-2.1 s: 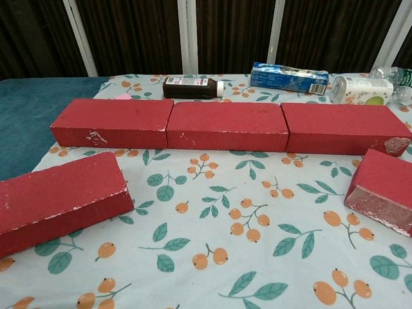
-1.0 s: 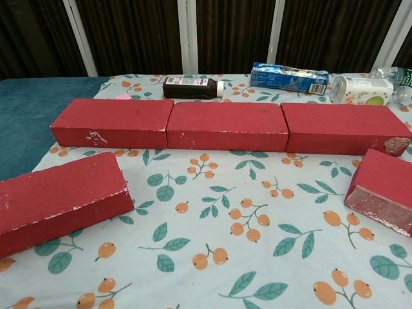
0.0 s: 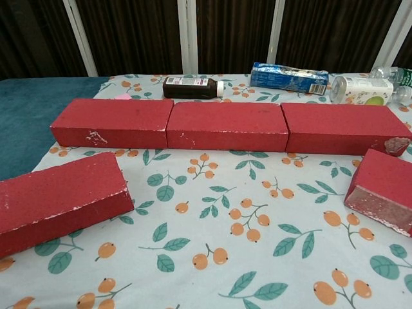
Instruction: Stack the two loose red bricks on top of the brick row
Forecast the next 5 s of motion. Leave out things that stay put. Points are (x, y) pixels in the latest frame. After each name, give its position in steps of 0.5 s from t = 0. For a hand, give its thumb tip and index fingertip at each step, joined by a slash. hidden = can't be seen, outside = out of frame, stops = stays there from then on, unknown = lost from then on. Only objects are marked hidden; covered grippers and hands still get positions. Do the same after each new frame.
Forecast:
red brick with chipped side: (409, 198) (409, 198) (409, 196) (410, 196) (410, 192) (411, 166) (392, 107) (344, 82) (303, 91) (283, 103) (276, 107)
right robot hand: outside outside outside outside outside outside outside (345, 109)/(327, 51) (300, 111)/(283, 66) (282, 121)/(265, 79) (274, 124)/(258, 83)

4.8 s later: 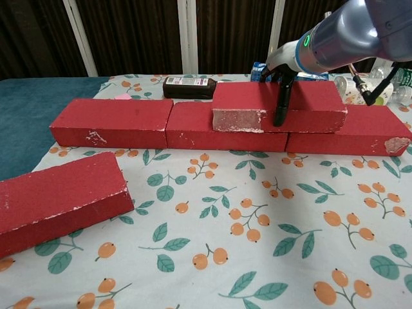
right robot hand: (277, 124)/(261, 84) (270, 124)/(254, 82) (271, 120)/(254, 80) (271, 120)/(255, 80) (272, 123)/(256, 83) (271, 125)/(256, 84) (274, 128)/(256, 84) (271, 126)/(253, 83) (272, 122)/(252, 80) (305, 97)/(275, 45) outside

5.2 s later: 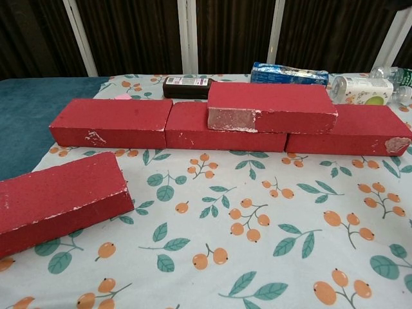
red brick: (50, 205) (50, 205) (50, 205) (50, 205) (50, 205) (50, 205) (50, 205) (50, 205) (49, 202) (45, 195) (56, 159)
left robot hand: outside outside outside outside (25, 217)/(60, 146) (35, 224)/(69, 153) (34, 226)/(67, 156) (35, 230)/(65, 161) (37, 231)/(65, 163) (33, 225)/(61, 158) (40, 189)/(76, 120)

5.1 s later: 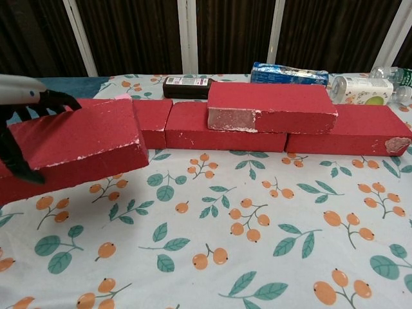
red brick: (59, 151) (84, 88) (104, 71) (116, 79) (124, 86) (129, 89) (133, 92) (137, 95) (142, 99) (146, 102) (146, 103)
left robot hand: (42, 181)/(80, 111) (75, 104)/(112, 58) (97, 86)/(134, 46) (108, 93)/(141, 54) (116, 100)/(147, 62) (120, 103)/(154, 66) (123, 105)/(160, 69) (127, 108)/(163, 72) (133, 111)/(167, 76) (137, 114)/(171, 79) (137, 115)/(171, 80)

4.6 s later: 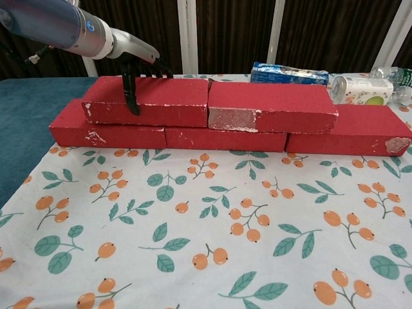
left robot hand: (137, 114)/(171, 79) (137, 116)/(171, 80) (138, 116)/(171, 81) (138, 117)/(171, 82) (136, 117)/(170, 81) (134, 117)/(168, 80) (130, 110)/(163, 75) (97, 80)/(129, 44) (49, 86)/(82, 57) (48, 110)/(82, 82) (59, 127)/(89, 98)

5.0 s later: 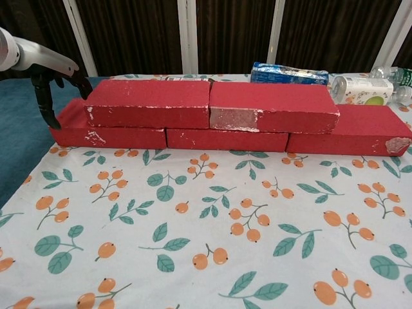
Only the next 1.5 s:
left robot hand: (59, 127)/(89, 98) (54, 124)/(84, 99) (30, 115)/(63, 82) outside

